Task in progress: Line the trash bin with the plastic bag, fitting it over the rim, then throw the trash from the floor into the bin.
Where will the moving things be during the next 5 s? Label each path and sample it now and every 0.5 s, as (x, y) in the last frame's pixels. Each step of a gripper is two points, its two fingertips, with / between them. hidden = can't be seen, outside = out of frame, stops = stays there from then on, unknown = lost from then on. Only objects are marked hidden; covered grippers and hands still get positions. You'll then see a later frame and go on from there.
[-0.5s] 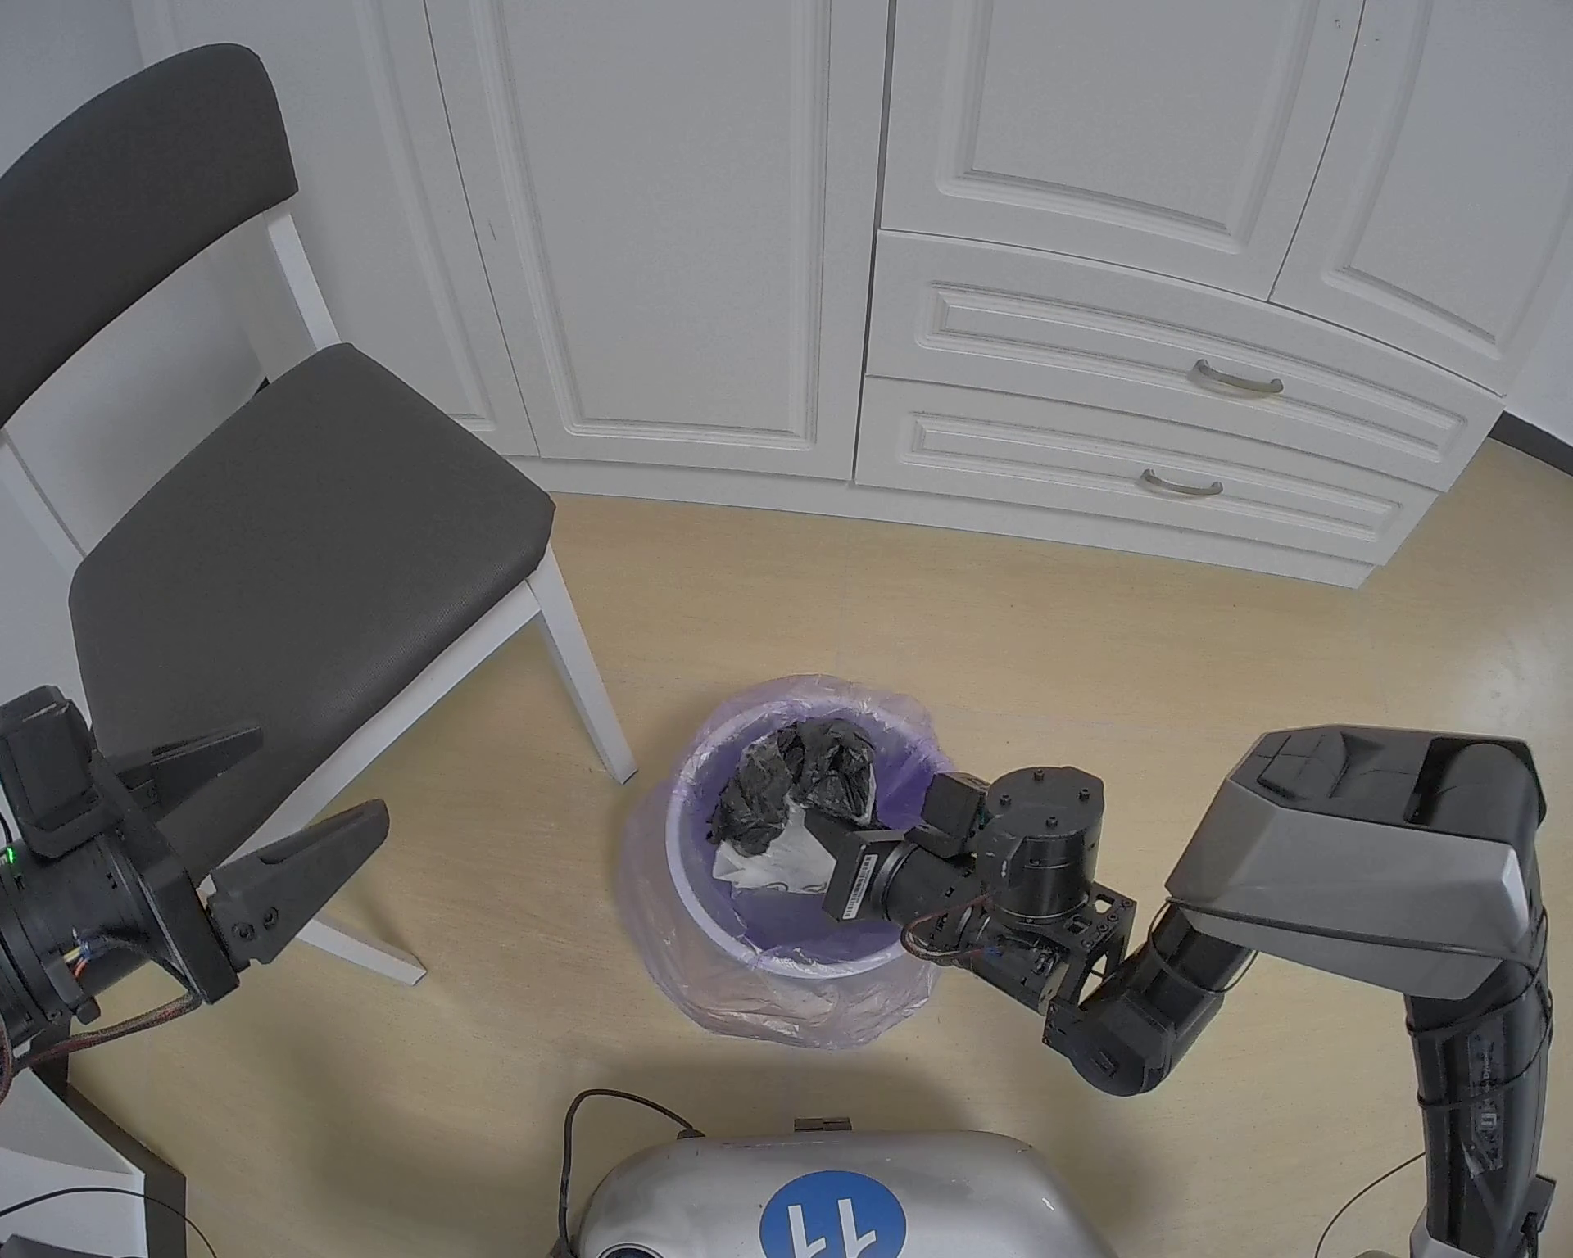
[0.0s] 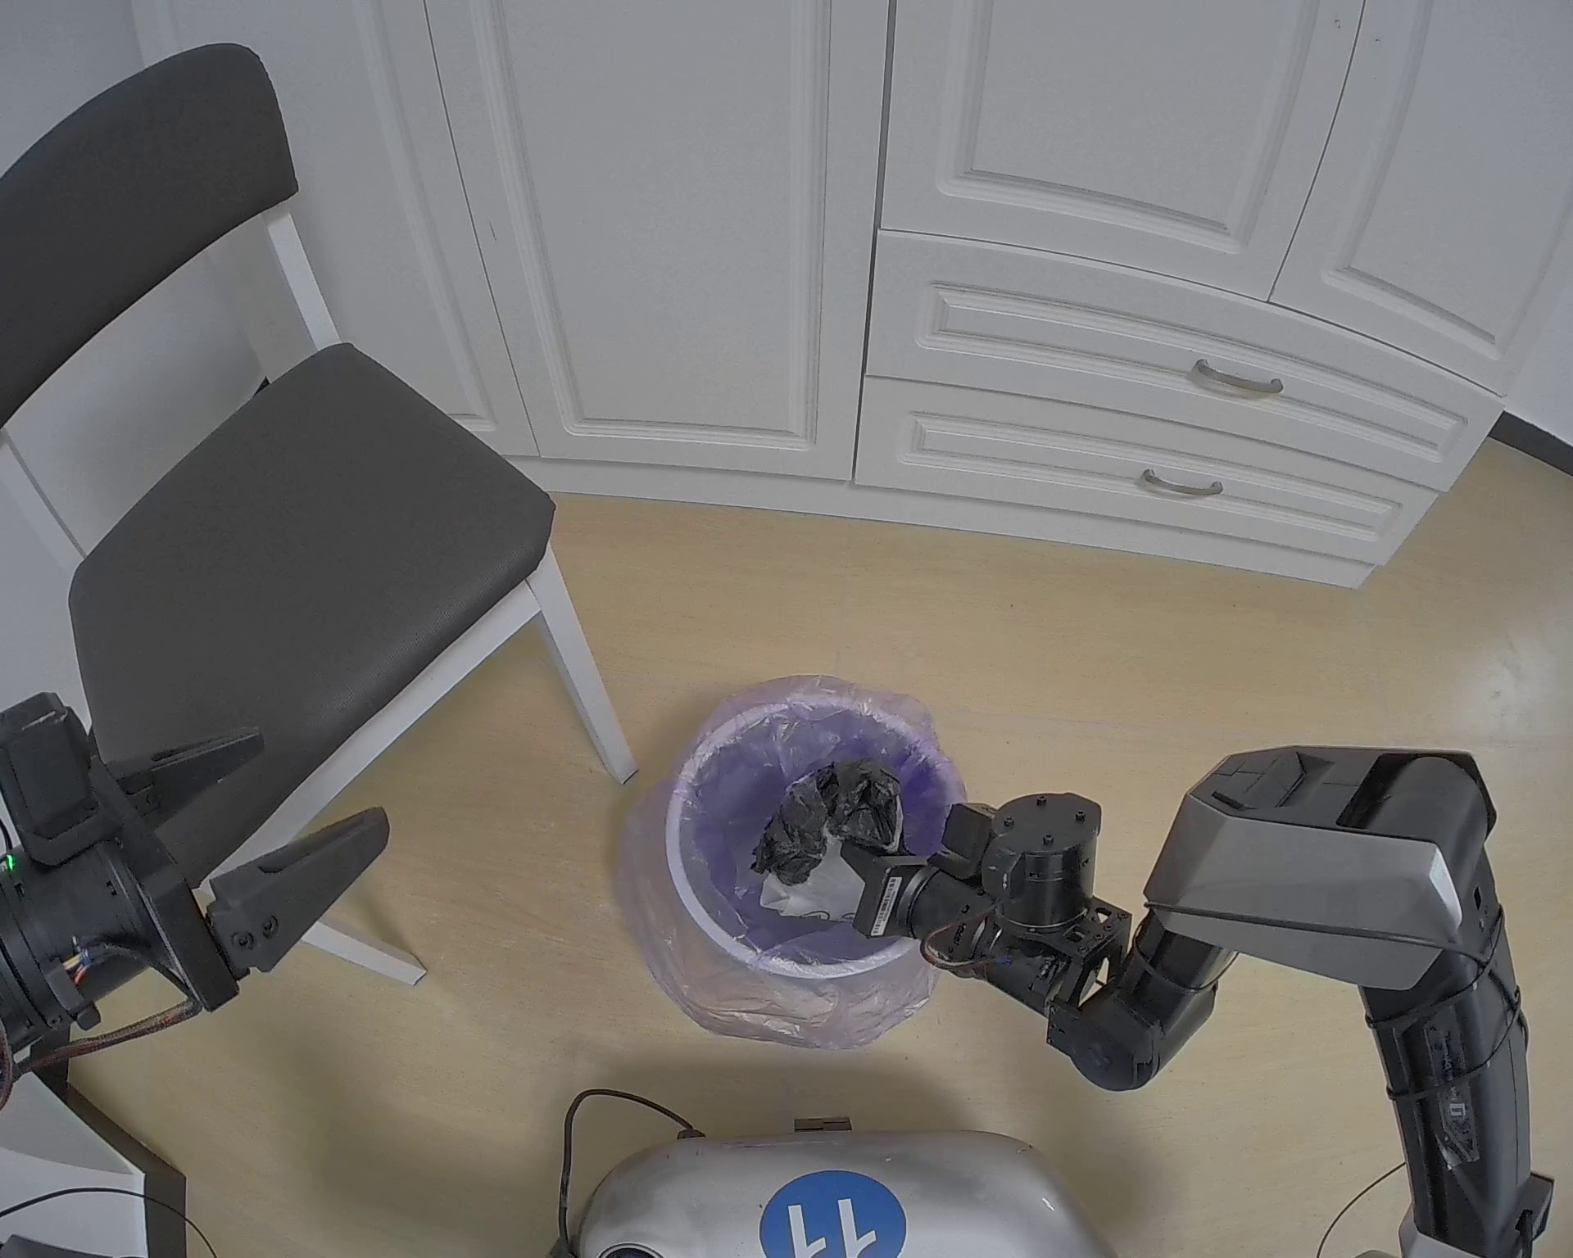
robot's left gripper: (258, 739)/(376, 815) (259, 741)/(377, 818) (258, 741)/(377, 818) (267, 767)/(390, 864) (175, 749)/(299, 851) outside/(72, 818) (10, 987)/(130, 1057) (69, 1057)/(182, 1112) stops
robot's right gripper: (847, 848)/(852, 848) (842, 862)/(855, 862) (806, 831)/(907, 819) (993, 816)/(1111, 767) (1319, 715)/(1429, 678) outside (1527, 1010)/outside (1472, 1065)/(1550, 1003) (1462, 1080)/(1536, 1011) (1452, 1087)/(1540, 1011) (1497, 1036)/(1571, 995)

